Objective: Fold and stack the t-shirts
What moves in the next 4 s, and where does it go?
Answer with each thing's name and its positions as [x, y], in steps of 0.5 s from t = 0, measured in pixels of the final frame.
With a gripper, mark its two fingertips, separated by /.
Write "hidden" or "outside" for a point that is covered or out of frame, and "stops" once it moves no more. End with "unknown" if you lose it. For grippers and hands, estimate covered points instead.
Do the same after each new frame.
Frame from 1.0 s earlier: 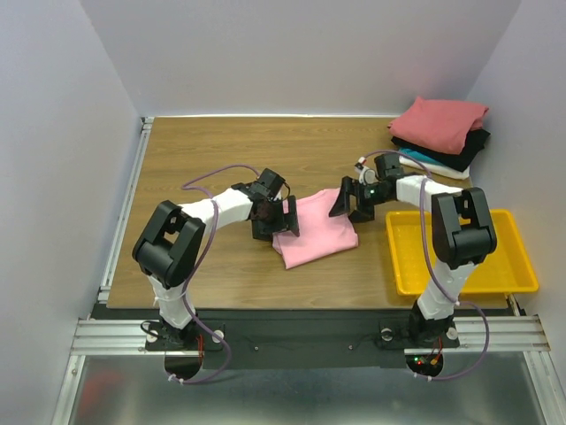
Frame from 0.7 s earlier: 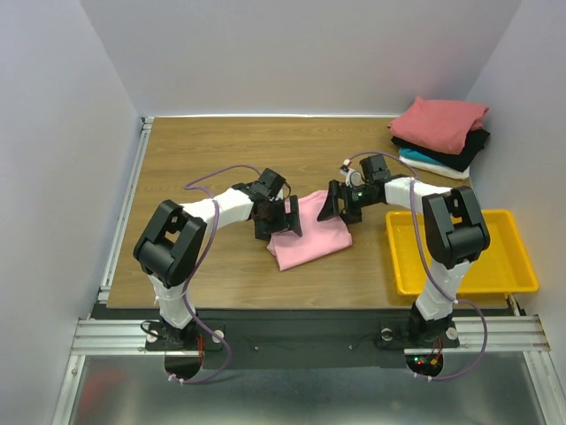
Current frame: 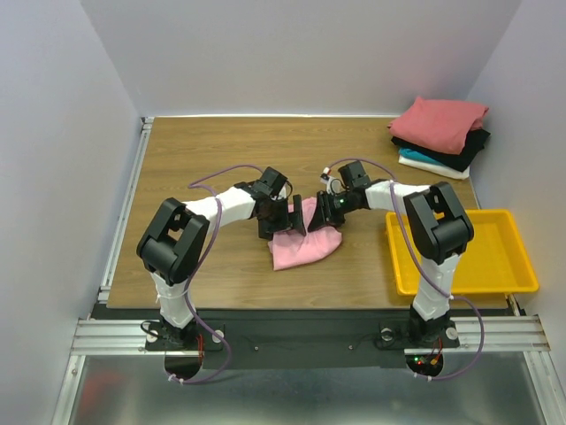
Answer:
folded light pink t-shirt: [303, 236] [312, 217] [331, 164] [378, 132] [431, 100] [440, 106] [449, 113] stops
robot's left gripper: [280, 239]/[305, 234] [268, 231]/[293, 224] [241, 241]/[267, 233] [238, 252]/[263, 244] [238, 255]/[263, 246] [238, 257]/[262, 247] [237, 251]/[262, 241] [233, 234]/[259, 224] [222, 216]/[248, 205]
robot's right gripper: [309, 230]/[313, 231] [323, 211]/[323, 211] [344, 155]/[345, 155] [374, 104]/[375, 104] [444, 92]/[445, 93] [461, 92]/[462, 93] [451, 103]/[474, 118] [481, 97]/[511, 115] [349, 200]/[375, 203]

